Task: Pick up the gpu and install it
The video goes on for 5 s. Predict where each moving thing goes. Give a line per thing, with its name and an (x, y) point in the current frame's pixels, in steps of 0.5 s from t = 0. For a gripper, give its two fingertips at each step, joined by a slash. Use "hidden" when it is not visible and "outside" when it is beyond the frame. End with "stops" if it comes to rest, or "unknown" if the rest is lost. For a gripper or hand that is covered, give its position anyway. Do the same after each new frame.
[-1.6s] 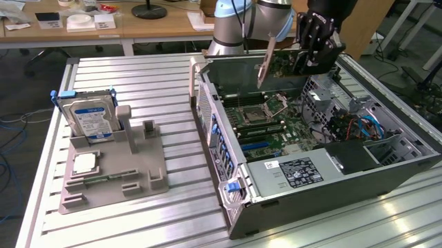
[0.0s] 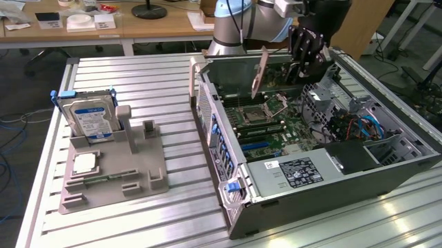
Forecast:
graphics card with metal bracket: (289, 73) (286, 77) (283, 81) (280, 85) (277, 89) (274, 92) (272, 95) (271, 99) (270, 102) (268, 105) (267, 108)
gripper: (293, 78)/(296, 83) (289, 82)/(293, 87) (284, 85)/(287, 91) (280, 89)/(283, 94) (279, 92)/(282, 98) (278, 96)/(281, 101) (275, 99)/(279, 104) (274, 102)/(277, 107) (274, 105)/(277, 111) (272, 108)/(275, 113) (271, 111)/(274, 116)

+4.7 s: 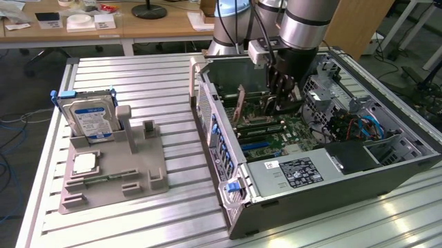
graphics card with metal bracket: (267, 107) (266, 109) (266, 111) (265, 113) (265, 114) (265, 116) (263, 118) (262, 120) (261, 122) (260, 125) (258, 127)
gripper: (272, 109)/(275, 114) (271, 112)/(274, 118) (269, 115)/(272, 121) (269, 116)/(272, 122) (269, 116)/(272, 122) (270, 119)/(273, 125) (268, 120)/(270, 126) (267, 122)/(270, 128) (268, 125)/(271, 131) (266, 128)/(269, 134) (265, 130)/(268, 136)

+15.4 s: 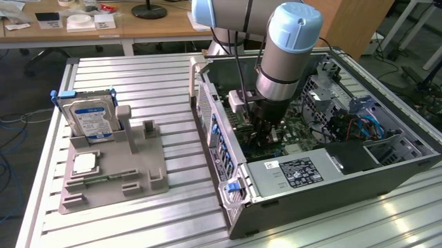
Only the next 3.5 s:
gripper: (255, 142)/(257, 148) (255, 142)/(257, 148) (256, 137)/(259, 146) (257, 134)/(261, 142) (259, 130)/(263, 138) (261, 126)/(265, 134) (262, 123)/(266, 132) (263, 125)/(265, 130)

